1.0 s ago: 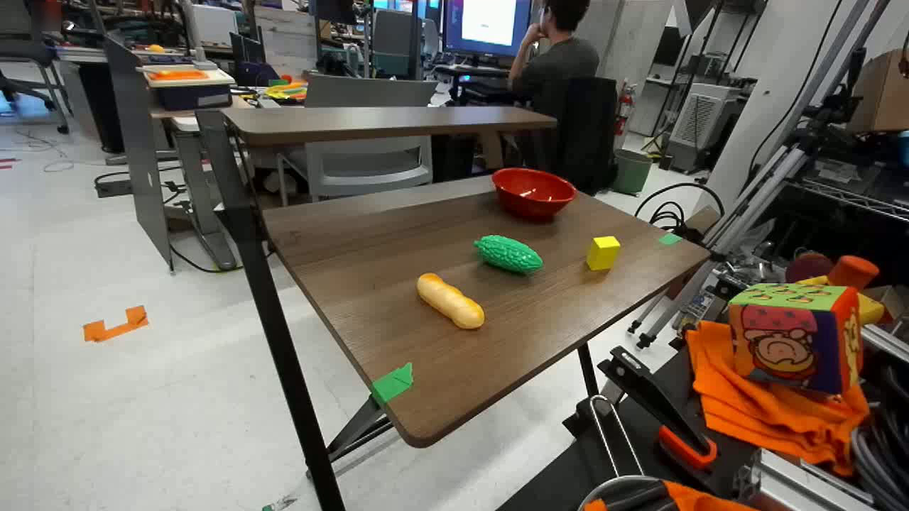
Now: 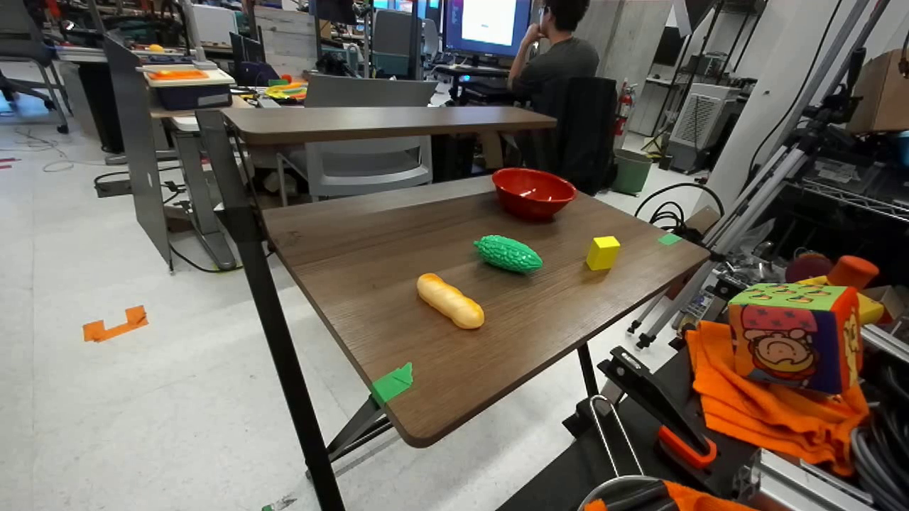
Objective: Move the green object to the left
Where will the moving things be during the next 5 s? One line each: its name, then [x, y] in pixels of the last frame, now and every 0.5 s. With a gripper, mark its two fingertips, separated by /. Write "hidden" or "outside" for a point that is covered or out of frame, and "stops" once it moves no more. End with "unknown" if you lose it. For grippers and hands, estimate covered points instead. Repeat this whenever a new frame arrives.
green bumpy toy gourd: [508, 254] [508, 254] [508, 254] [508, 254] [508, 254] [508, 251] [479, 207] [443, 212] [422, 230] [403, 222] [411, 230]
gripper: outside [594, 4]/[526, 9] [531, 132]/[486, 153] [514, 195]/[482, 224] [512, 229]/[489, 263] [517, 248]/[507, 268] [486, 205]/[474, 222] [448, 214]/[433, 232] [432, 230]/[409, 245] [419, 223]/[393, 236] [435, 225]/[399, 243]

